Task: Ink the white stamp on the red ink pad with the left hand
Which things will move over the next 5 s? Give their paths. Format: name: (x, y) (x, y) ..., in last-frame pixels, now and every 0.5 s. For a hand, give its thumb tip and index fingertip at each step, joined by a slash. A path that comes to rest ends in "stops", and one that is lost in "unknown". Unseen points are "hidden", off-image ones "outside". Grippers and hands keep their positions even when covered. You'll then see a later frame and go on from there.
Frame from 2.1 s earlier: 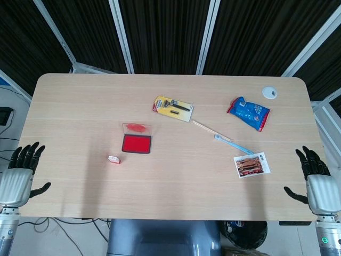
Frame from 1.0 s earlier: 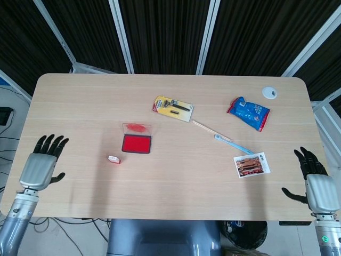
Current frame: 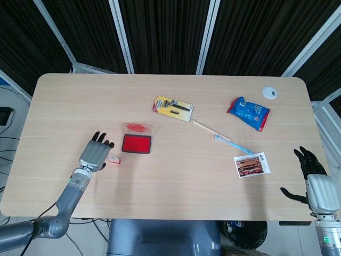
small white stamp with red base: (114, 159) (114, 159) (114, 160) (114, 160) (115, 157) (121, 149) (127, 144) hidden hidden hidden hidden
left robot hand: (105, 164)/(113, 146) (110, 164)/(118, 149) (112, 163)/(120, 151) (113, 162)/(119, 151) (113, 160)/(119, 148) (119, 152)/(127, 141) (128, 145)/(135, 136) (133, 144)/(139, 136) stops

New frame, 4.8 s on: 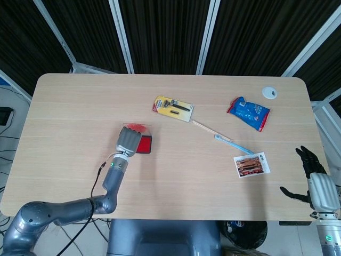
left robot hand: (133, 146)/(139, 138) (133, 146)/(139, 138) (132, 146)/(138, 138) (132, 143)/(139, 135) (127, 148)/(134, 139) (123, 156)/(129, 148) (121, 161)/(128, 153) (120, 161)/(127, 153) (120, 161)/(127, 153) (120, 161)/(128, 151) (120, 160)/(128, 139)

